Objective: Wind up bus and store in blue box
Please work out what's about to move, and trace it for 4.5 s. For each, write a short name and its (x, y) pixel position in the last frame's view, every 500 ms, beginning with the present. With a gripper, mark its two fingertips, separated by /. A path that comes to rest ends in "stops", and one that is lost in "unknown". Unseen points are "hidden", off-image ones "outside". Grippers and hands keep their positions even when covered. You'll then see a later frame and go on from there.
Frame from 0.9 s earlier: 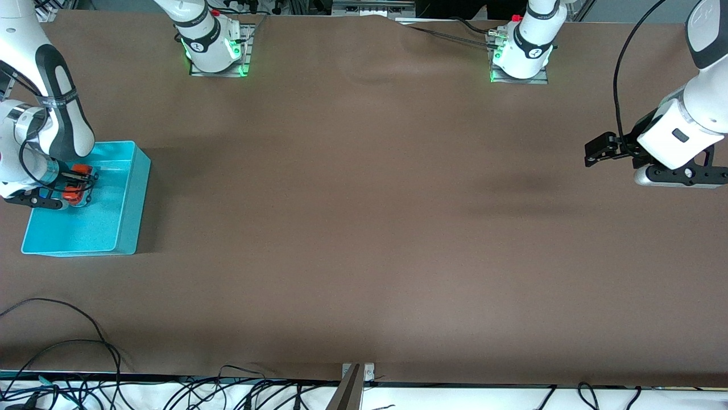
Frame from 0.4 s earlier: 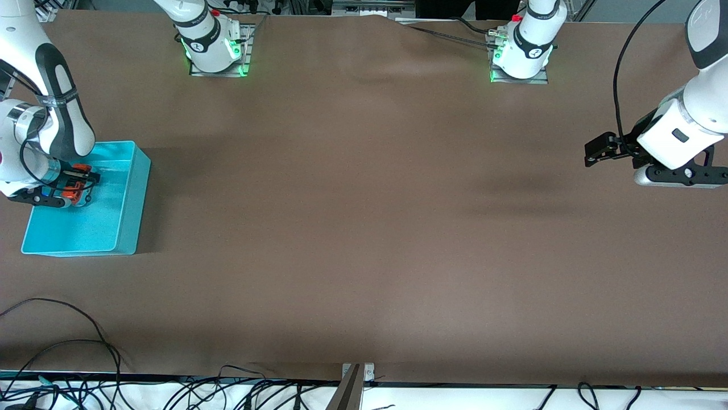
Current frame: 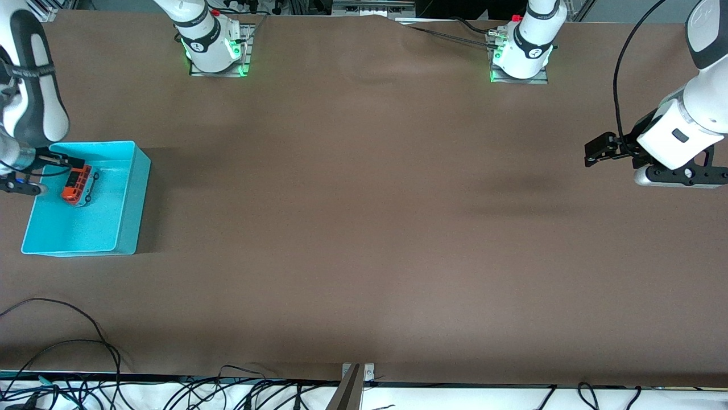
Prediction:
robot's right gripper: (45, 155)/(80, 162) (29, 126)/(64, 136) (32, 117)/(71, 124) (25, 98)/(64, 105) (36, 103)/(77, 108) (55, 110)/(97, 115) (69, 131)/(110, 136) (71, 135)/(113, 136) (70, 135)/(111, 136) (63, 135)/(105, 136)

